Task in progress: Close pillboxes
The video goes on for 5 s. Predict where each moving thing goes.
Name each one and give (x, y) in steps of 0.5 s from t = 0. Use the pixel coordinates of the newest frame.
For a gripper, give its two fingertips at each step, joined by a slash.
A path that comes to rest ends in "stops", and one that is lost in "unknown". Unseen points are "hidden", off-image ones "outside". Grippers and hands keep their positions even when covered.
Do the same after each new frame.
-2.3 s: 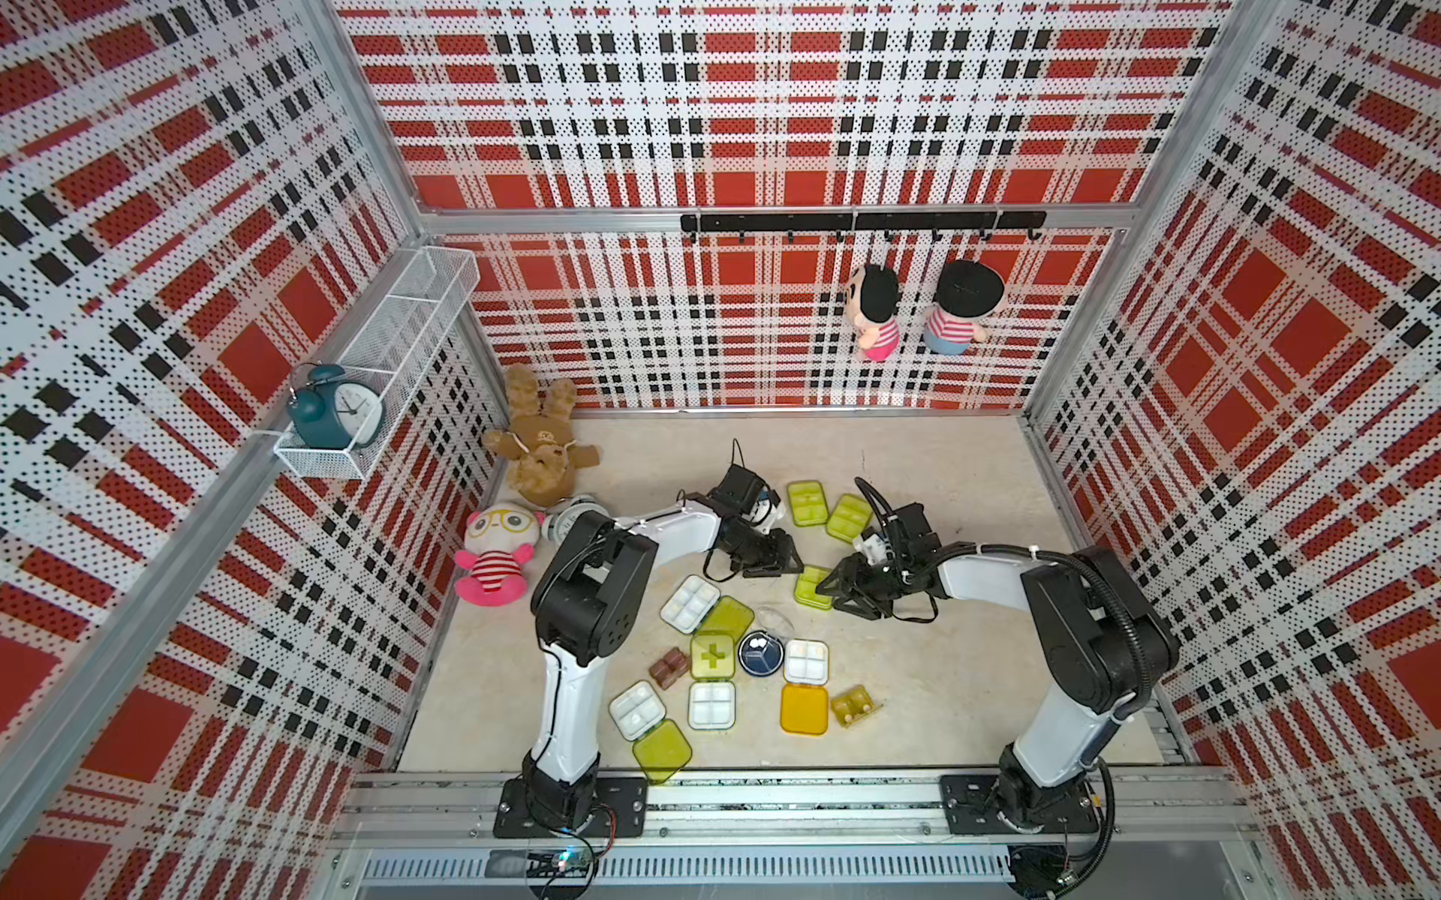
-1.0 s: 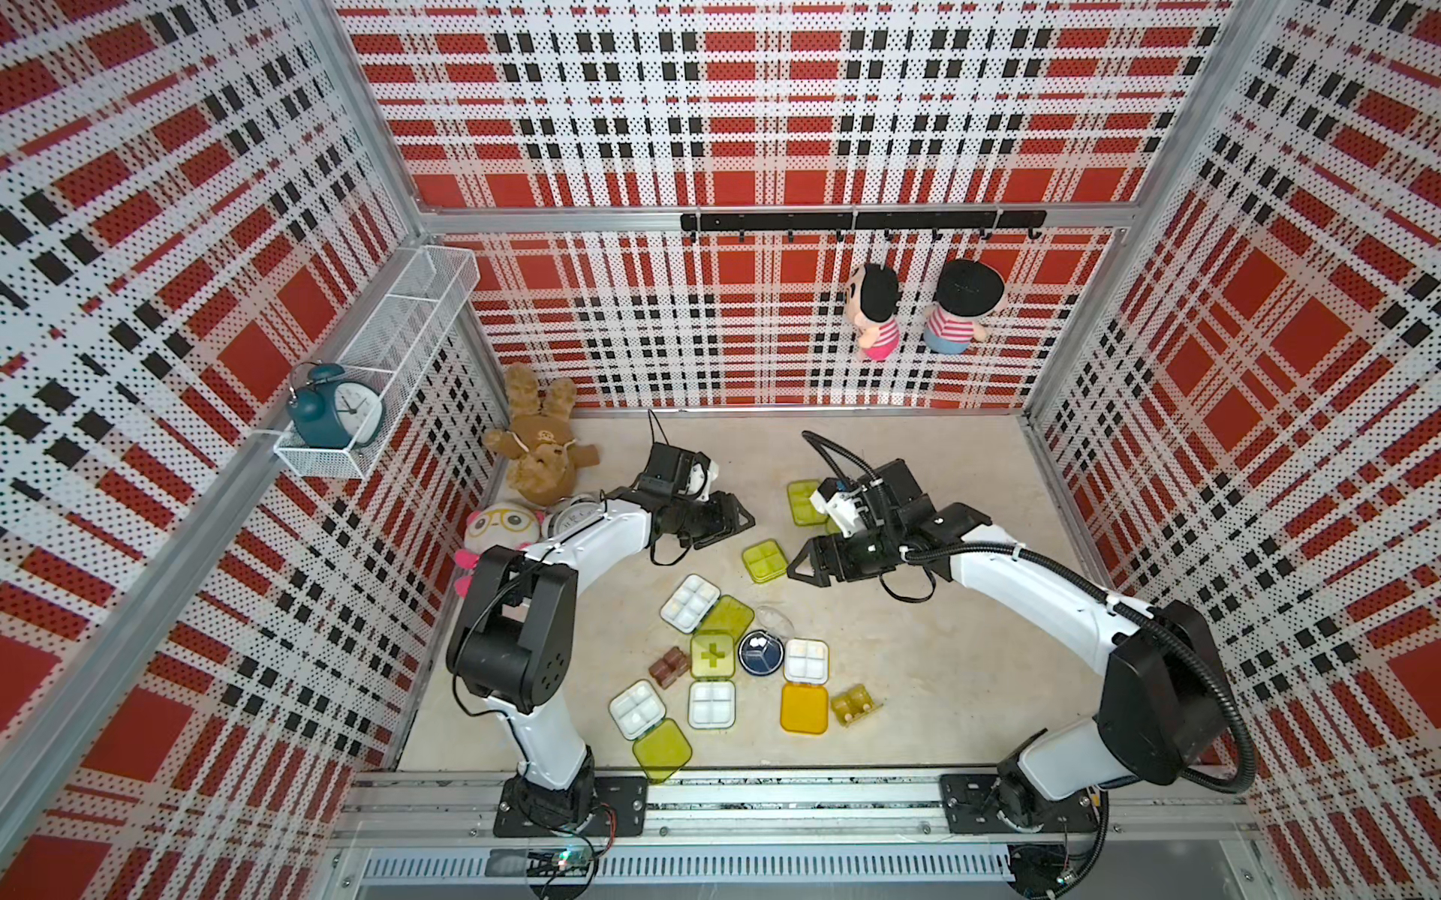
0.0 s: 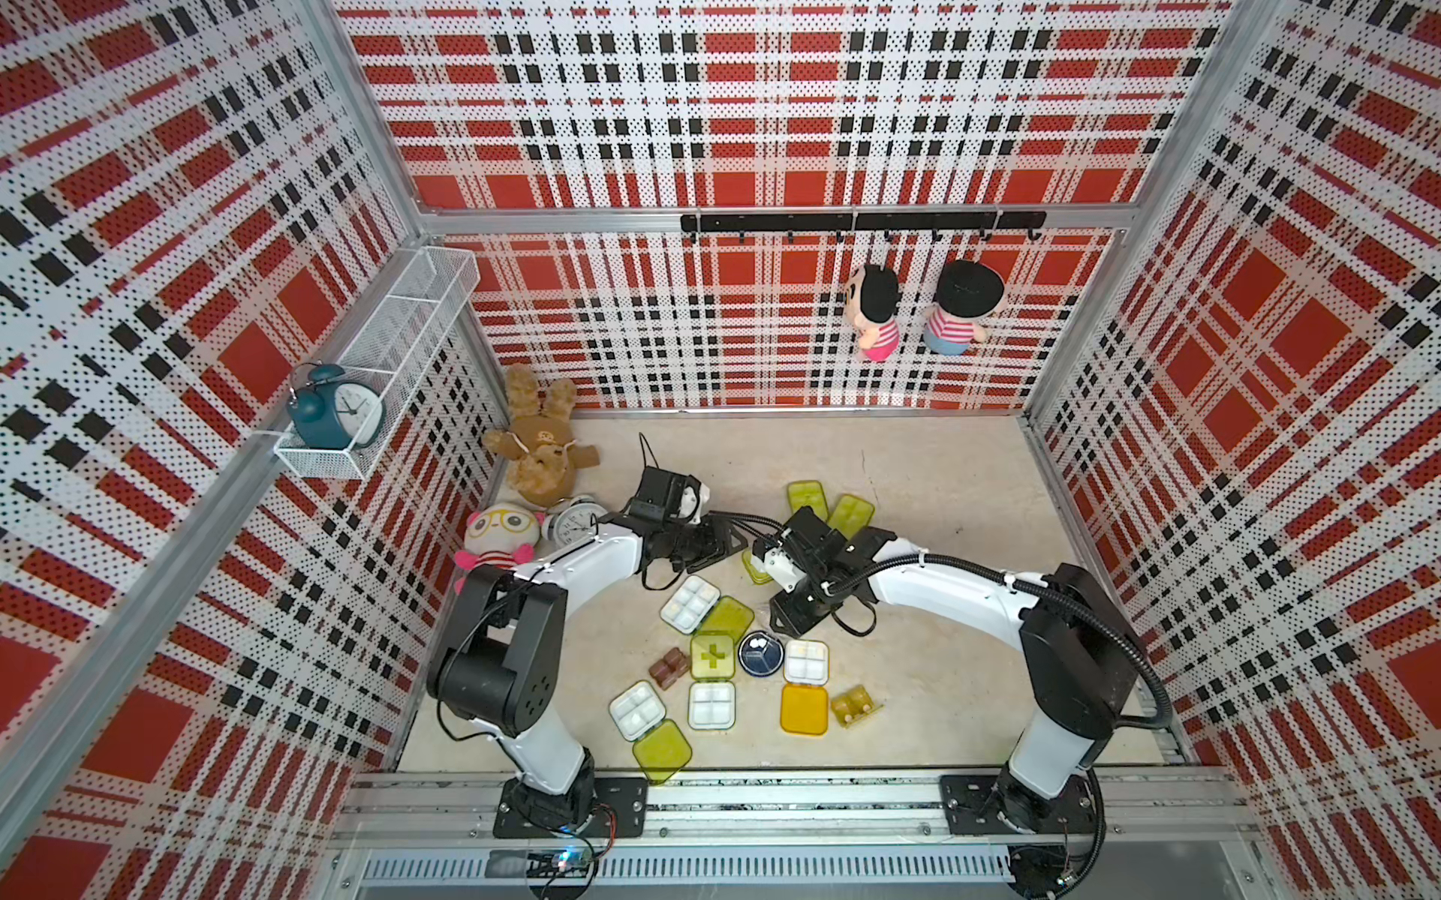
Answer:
round dark blue pillbox: (763, 648) (766, 641) (787, 629) (857, 615) (863, 617) (863, 617) (855, 617) (847, 617) (843, 617) (826, 621) (817, 623)
robot's left gripper: (724, 555)/(746, 544) (726, 558)/(749, 547) (742, 560)/(765, 550) (788, 562)/(813, 555) (804, 574)/(829, 569) (818, 602)/(841, 601) (822, 622)/(844, 622) (826, 619)/(846, 619) (810, 606)/(829, 605) (789, 596)/(813, 591) (780, 601)/(802, 594)
robot's right gripper: (772, 627)/(786, 617) (788, 615)/(792, 612) (809, 601)/(811, 600) (891, 597)/(893, 596) (873, 597)/(901, 591) (919, 591)/(944, 599) (887, 596)/(907, 605) (868, 602)/(887, 610) (860, 604)/(883, 613) (841, 610)/(867, 621) (833, 599)/(861, 609)

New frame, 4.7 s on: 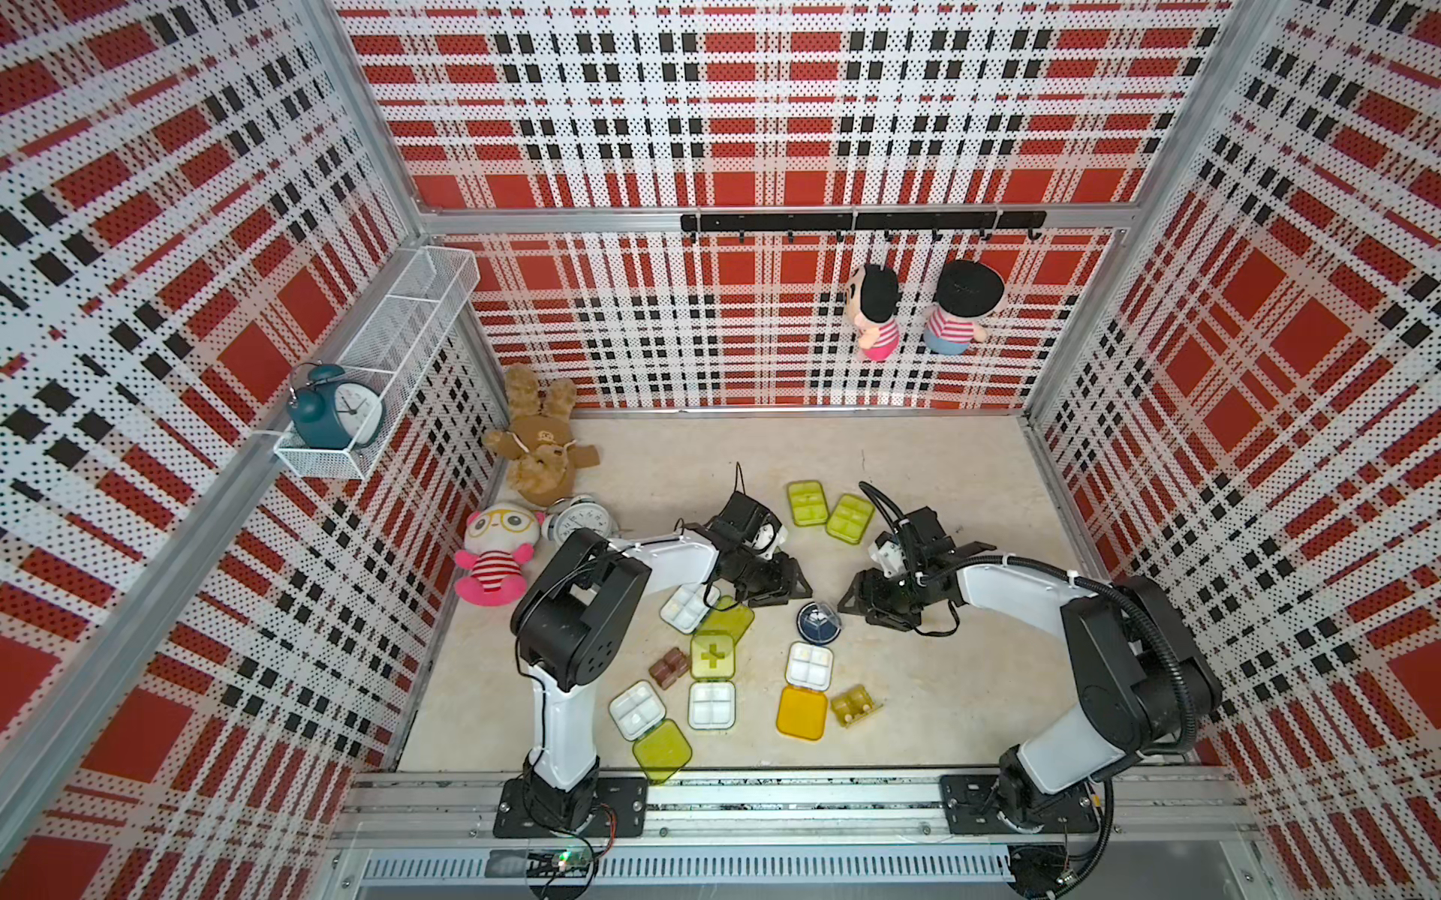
round dark blue pillbox: (817, 623) (817, 623) (817, 628) (817, 630) (817, 630) (817, 630) (817, 630) (817, 630) (816, 629) (820, 625) (880, 601)
robot's left gripper: (788, 600)/(812, 594) (781, 610)/(796, 605) (794, 623)/(802, 621) (783, 615)/(797, 611) (762, 604)/(777, 598) (763, 603)/(779, 598) (764, 604)/(780, 599) (763, 603)/(780, 598) (755, 589)/(774, 582) stops
robot's right gripper: (838, 608)/(866, 618) (826, 599)/(854, 606) (815, 611)/(842, 615) (816, 625)/(844, 629) (812, 625)/(840, 627) (814, 630)/(841, 627) (815, 630)/(844, 626) (814, 626)/(844, 623) (802, 630)/(851, 617) (799, 631)/(849, 616) (863, 591)/(916, 590)

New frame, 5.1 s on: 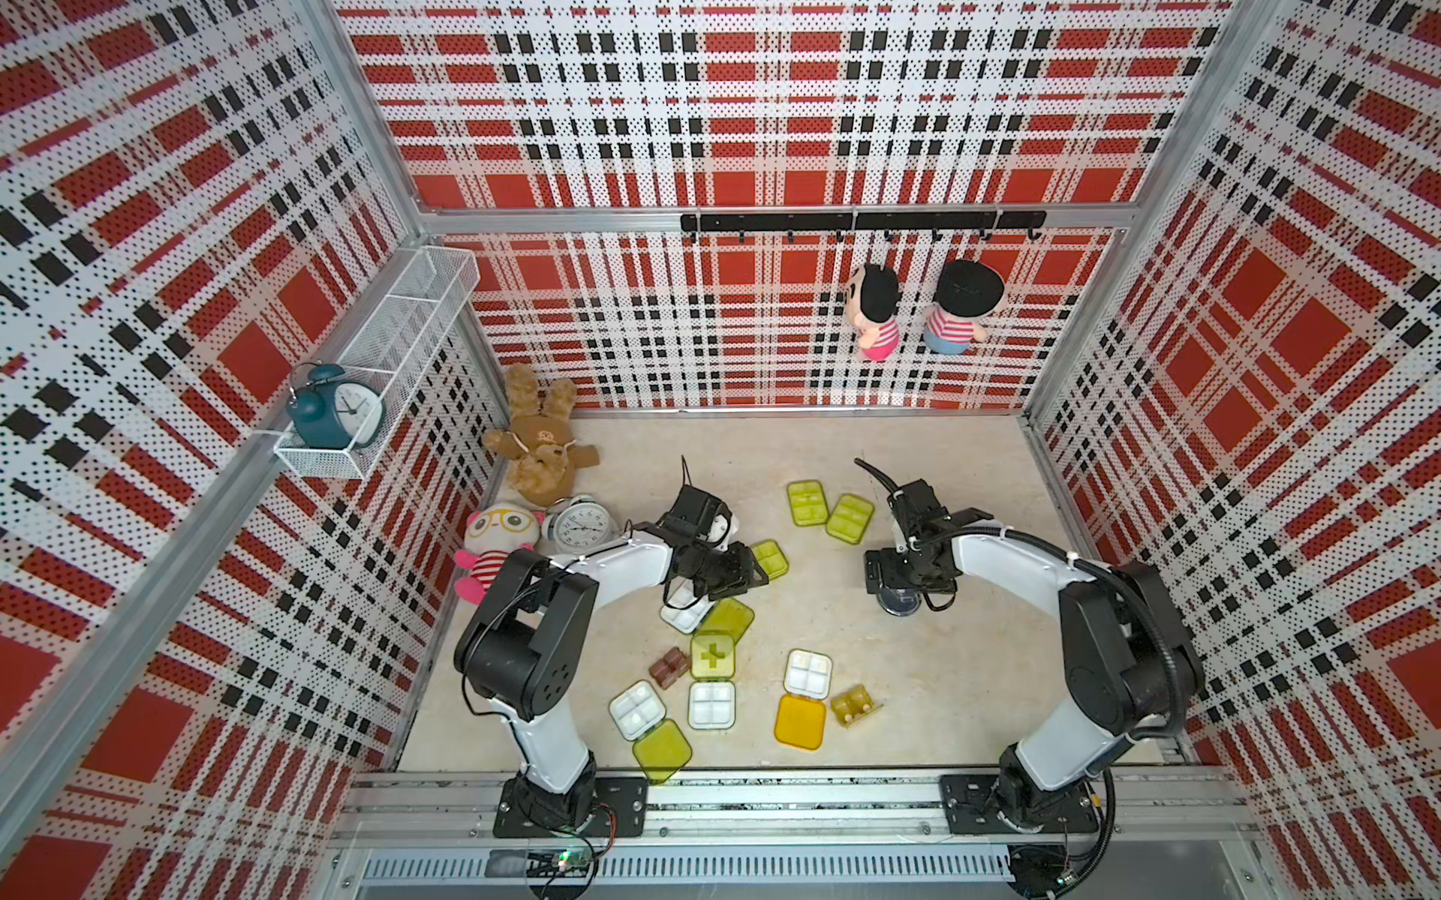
robot's left gripper: (748, 589)/(769, 581) (792, 606)/(818, 605) (848, 631)/(876, 631) (858, 646)/(879, 644) (841, 664)/(862, 662) (840, 660)/(859, 658) (831, 664)/(847, 662) (825, 663)/(836, 662) (813, 662)/(823, 660) (803, 667)/(813, 665) (795, 669)/(803, 667)
robot's right gripper: (867, 583)/(920, 583) (873, 609)/(921, 623) (888, 721)/(920, 731) (877, 727)/(906, 737) (868, 710)/(896, 718) (867, 705)/(896, 713) (860, 694)/(889, 701) (847, 688)/(876, 694) stops

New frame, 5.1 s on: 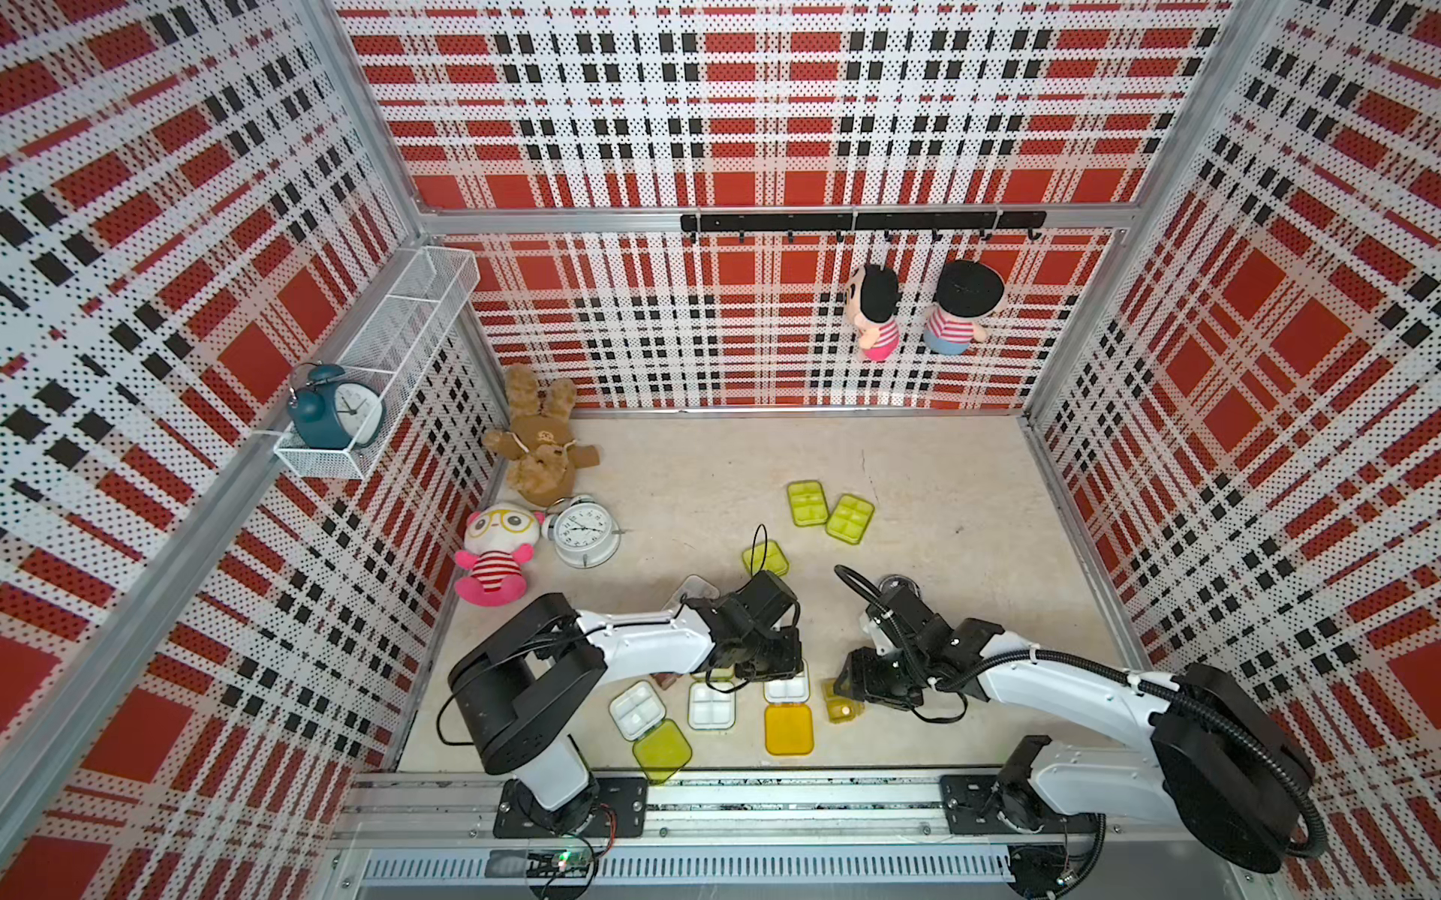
small amber pillbox: (842, 700) (842, 700) (840, 698) (840, 696) (840, 693) (840, 693) (847, 686) (838, 693) (838, 693) (838, 693) (831, 673)
robot's left gripper: (794, 667)/(803, 666) (795, 658)/(804, 657) (795, 656)/(804, 655) (808, 652)/(821, 650) (827, 674)/(841, 671) (835, 676)/(846, 674) (855, 665)/(866, 664) (838, 640)/(853, 638) (802, 660)/(818, 656) stops
robot's right gripper: (836, 690)/(866, 696) (834, 689)/(864, 695) (834, 691)/(863, 695) (838, 679)/(874, 682) (861, 652)/(897, 659) (864, 662)/(900, 668) (869, 666)/(903, 674) (865, 677)/(896, 682) (849, 687)/(874, 685) (850, 682)/(860, 680) (858, 665)/(860, 664)

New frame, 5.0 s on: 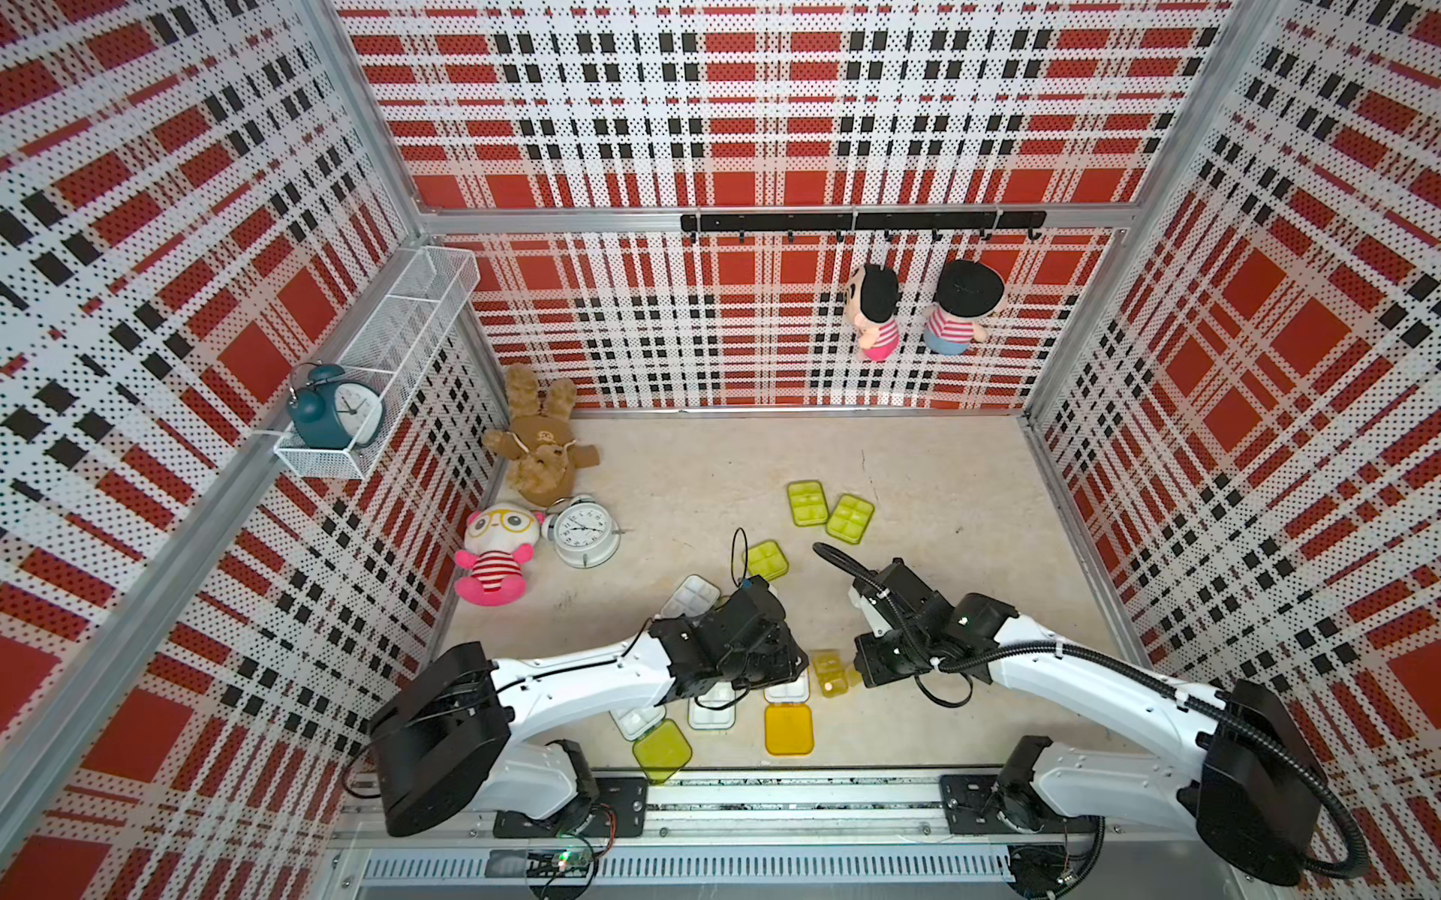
small amber pillbox: (831, 673) (856, 673) (861, 677) (866, 681) stops
robot's left gripper: (792, 664)/(807, 660) (838, 639)/(857, 634) (843, 653)/(864, 649) (847, 658)/(870, 653) (849, 668)/(870, 664) (848, 679)/(865, 676) stops
robot's right gripper: (858, 665)/(860, 664) (880, 663)/(883, 662) (890, 677)/(894, 677) (889, 673)/(892, 673) (883, 674)/(895, 673) (877, 678)/(890, 677) (867, 660)/(903, 663) (874, 660)/(898, 665) (876, 679)/(895, 682) stops

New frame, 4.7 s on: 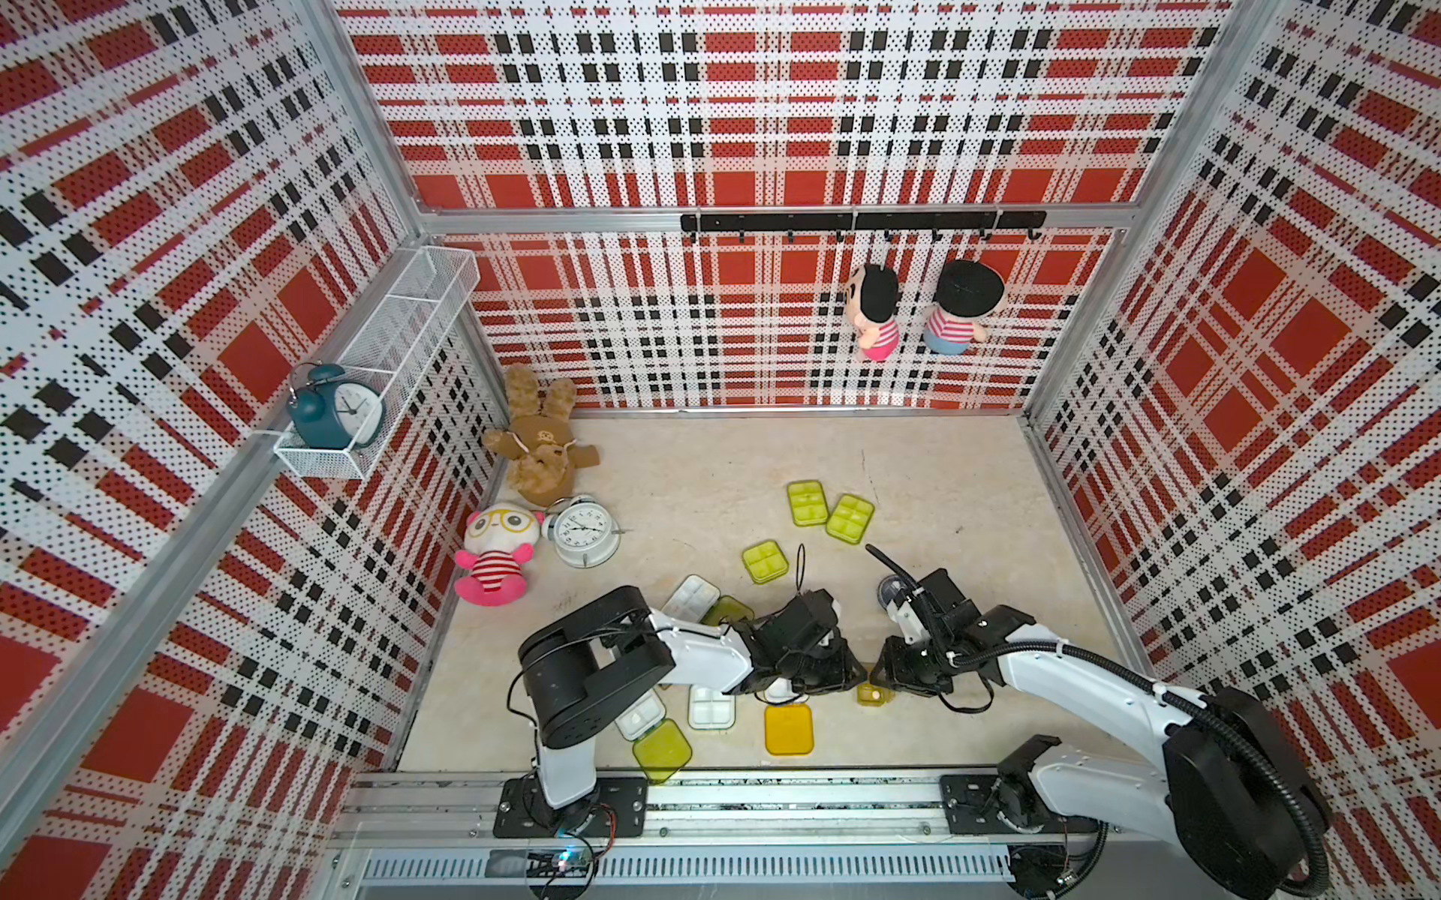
robot's left gripper: (856, 680)/(866, 678) (850, 679)/(865, 676) (845, 669)/(861, 666) (852, 690)/(868, 688) (854, 690)/(868, 688) (854, 688)/(866, 686) (846, 678)/(858, 676) (841, 664)/(855, 662) (831, 660)/(844, 656) (841, 681)/(850, 680) (848, 680)/(855, 679)
robot's right gripper: (873, 678)/(889, 682) (869, 669)/(894, 673) (892, 651)/(927, 657) (897, 692)/(928, 700) (882, 681)/(910, 690) (879, 690)/(906, 699) (874, 688)/(901, 695) (871, 680)/(897, 688) (861, 677)/(887, 684) stops

